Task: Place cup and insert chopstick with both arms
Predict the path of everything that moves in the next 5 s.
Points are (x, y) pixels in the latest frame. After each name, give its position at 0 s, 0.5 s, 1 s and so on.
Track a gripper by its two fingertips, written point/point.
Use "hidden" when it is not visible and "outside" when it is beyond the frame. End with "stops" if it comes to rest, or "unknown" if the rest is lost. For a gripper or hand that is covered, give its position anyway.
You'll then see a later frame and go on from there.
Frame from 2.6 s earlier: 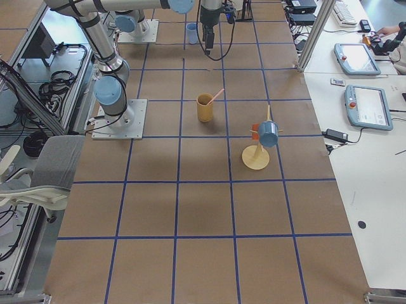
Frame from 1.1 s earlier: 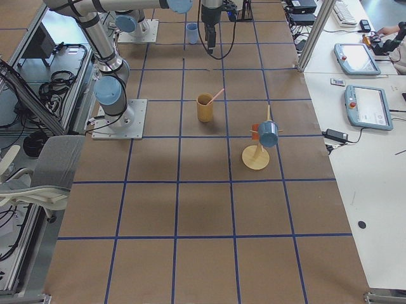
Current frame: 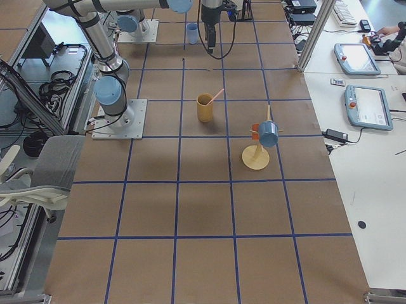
pink chopstick: (211, 101) (211, 101) (211, 101) (211, 101) (211, 101) (211, 102) (211, 101) (211, 101) (211, 101) (211, 95) (214, 85)
robot's right gripper: (208, 41)/(210, 53) (208, 43)/(211, 55) (216, 49)/(217, 61) (222, 68)/(221, 81) (221, 80)/(220, 93) (221, 87)/(220, 99) (221, 92)/(221, 97) (223, 92)/(222, 95) (223, 92)/(223, 93) (225, 84)/(225, 85) (228, 66)/(228, 67)

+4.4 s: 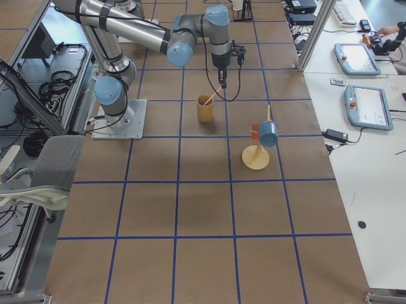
pink chopstick: (211, 98) (213, 87) (216, 77) (217, 71) (218, 67) (218, 63) stops
light blue cup: hidden hidden hidden (192, 34) (192, 34) (192, 34) (192, 34) (196, 33) (203, 31) (205, 39) (205, 51)
robot's left gripper: outside outside outside outside (198, 4)/(195, 10) (195, 21)/(192, 28) (194, 25)/(191, 32) (193, 31)/(192, 33) (201, 28)/(201, 28) (213, 35)/(213, 36) (210, 50)/(210, 50)
robot's right gripper: (224, 87)/(224, 88) (227, 70)/(227, 71) (231, 60)/(231, 62) (236, 57)/(236, 59) (235, 50)/(235, 51) stops

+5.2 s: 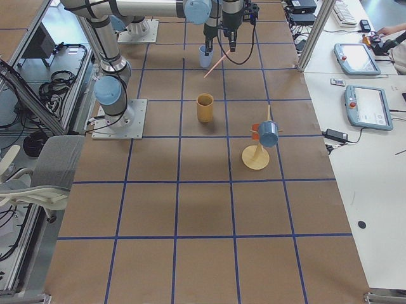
pink chopstick: (218, 63) (218, 64) (218, 64) (221, 57) (226, 49) (220, 45) (213, 41) (210, 42) (209, 49) (208, 55) (208, 58)
robot's left gripper: (207, 54)/(207, 55) (206, 56)/(206, 58) (206, 51)/(208, 58) (212, 27)/(213, 36) outside/(210, 4) outside outside outside outside outside outside
robot's right gripper: (233, 50)/(233, 52) (233, 50)/(233, 52) (233, 50)/(233, 52) (234, 49)/(234, 50) (238, 34)/(238, 35) (232, 28)/(232, 29) (223, 23)/(223, 24) (216, 28)/(216, 29) (215, 31)/(215, 32) (215, 34)/(215, 36) (217, 28)/(216, 37)

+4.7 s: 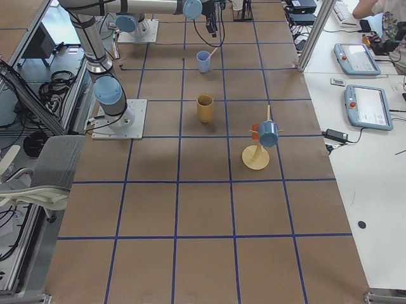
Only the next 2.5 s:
robot's right gripper: (216, 33)/(215, 37) (218, 26)/(217, 36) (223, 31)/(221, 42) (220, 44)/(218, 56) (215, 43)/(212, 55) (212, 43)/(209, 55)

